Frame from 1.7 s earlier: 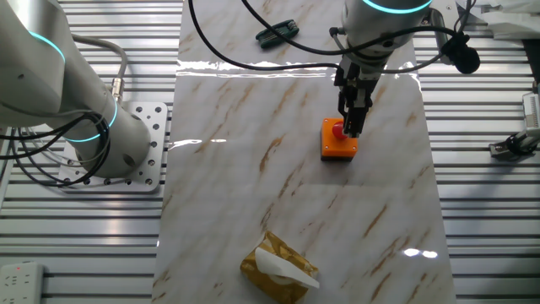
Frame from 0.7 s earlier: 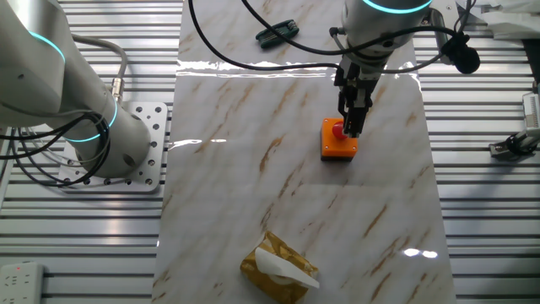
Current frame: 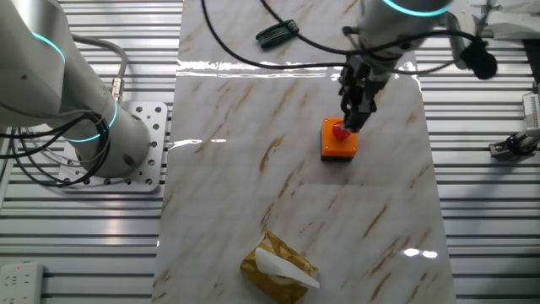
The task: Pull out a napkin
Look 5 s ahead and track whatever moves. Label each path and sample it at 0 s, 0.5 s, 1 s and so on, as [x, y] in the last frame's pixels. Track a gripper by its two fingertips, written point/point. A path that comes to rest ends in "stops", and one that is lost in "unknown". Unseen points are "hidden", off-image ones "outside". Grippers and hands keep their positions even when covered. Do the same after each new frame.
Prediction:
black robot gripper: [352, 132]/[348, 127] [356, 123]/[347, 117] [359, 117]/[346, 111] [360, 117]/[346, 111] [361, 117]/[347, 111] [362, 117]/[347, 110] [362, 120]/[347, 113] [361, 137]/[346, 128] [352, 172]/[339, 160] [336, 212]/[326, 195] [329, 224]/[321, 205]

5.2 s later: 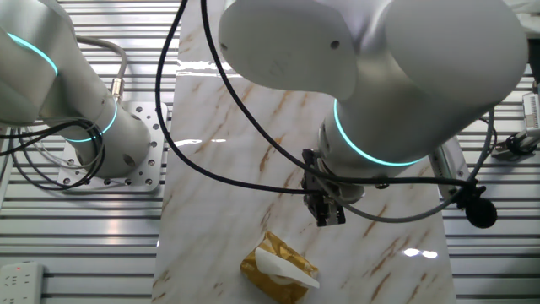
black robot gripper: [328, 225]/[321, 206] [328, 224]/[321, 206] [328, 224]/[321, 205] [328, 224]/[320, 205] [326, 226]/[319, 207] [321, 226]/[317, 207] [318, 225]/[315, 206] stops

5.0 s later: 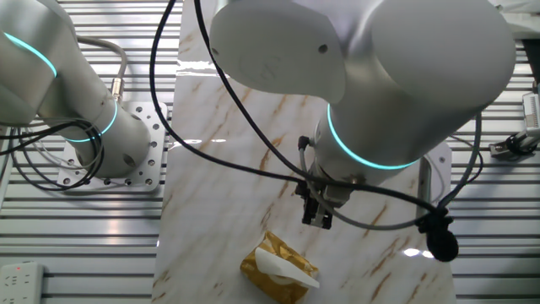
black robot gripper: [315, 226]/[315, 207] [315, 238]/[315, 218] [315, 252]/[315, 231] [316, 273]/[315, 250] [309, 280]/[309, 257] [298, 288]/[298, 265] [284, 290]/[285, 267] [282, 293]/[283, 270] [279, 293]/[281, 269] stops

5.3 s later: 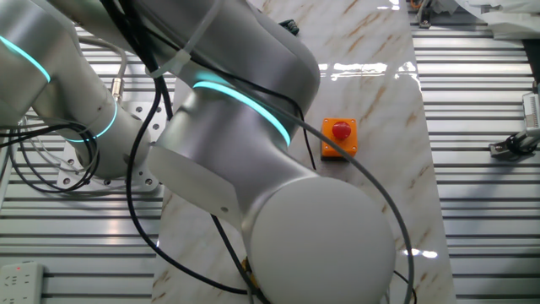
black robot gripper: [276, 293]/[278, 269] [281, 293]/[283, 269] [294, 295]/[295, 271] [297, 294]/[299, 270] [296, 292]/[298, 269] [295, 290]/[297, 267] [294, 290]/[296, 266] [294, 290]/[296, 266] [292, 287]/[294, 264] [290, 285]/[292, 263] [289, 284]/[290, 262]

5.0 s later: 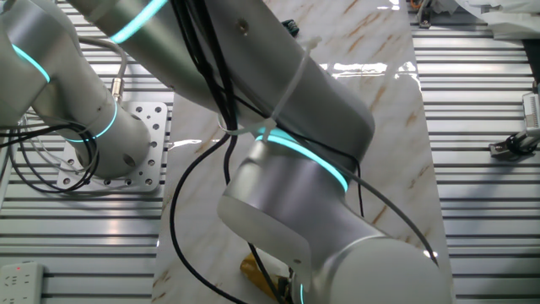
white napkin: [283, 268] [282, 268] [281, 267] [281, 269] [284, 264] [283, 260] [282, 255] [280, 252] stops
black robot gripper: [289, 284]/[290, 262] [289, 281]/[290, 265] [289, 274]/[290, 270] [291, 274]/[292, 270] [298, 270]/[299, 266] [302, 265]/[303, 261] [305, 263]/[306, 258] [310, 261]/[310, 257] [314, 259]/[315, 255] stops

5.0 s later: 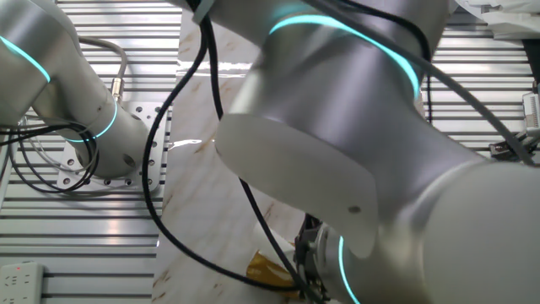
white napkin: [282, 251] [284, 242] [284, 239] [284, 239] [287, 247] [289, 253] [290, 254] stops
black robot gripper: [316, 259]/[316, 255] [316, 243]/[316, 239] [311, 234]/[312, 230] [310, 233]/[311, 225] [311, 247]/[312, 229] [313, 260]/[314, 236] [317, 264]/[318, 239] [318, 264]/[319, 240] [314, 264]/[315, 240] [308, 266]/[309, 241] [300, 270]/[301, 246]

